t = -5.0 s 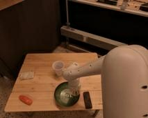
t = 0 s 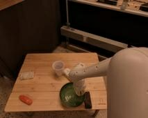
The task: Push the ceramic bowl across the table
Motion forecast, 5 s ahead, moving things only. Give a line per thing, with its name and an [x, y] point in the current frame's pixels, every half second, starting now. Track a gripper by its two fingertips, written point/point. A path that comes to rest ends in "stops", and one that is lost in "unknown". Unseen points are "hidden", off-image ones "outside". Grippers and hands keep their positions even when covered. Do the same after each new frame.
robot's right gripper: [80, 93]/[81, 93] [80, 93]/[81, 93] [81, 92]/[81, 92] [81, 90]/[82, 90] [81, 90]/[83, 90] [82, 91]/[83, 90] [82, 91]/[82, 91] stops

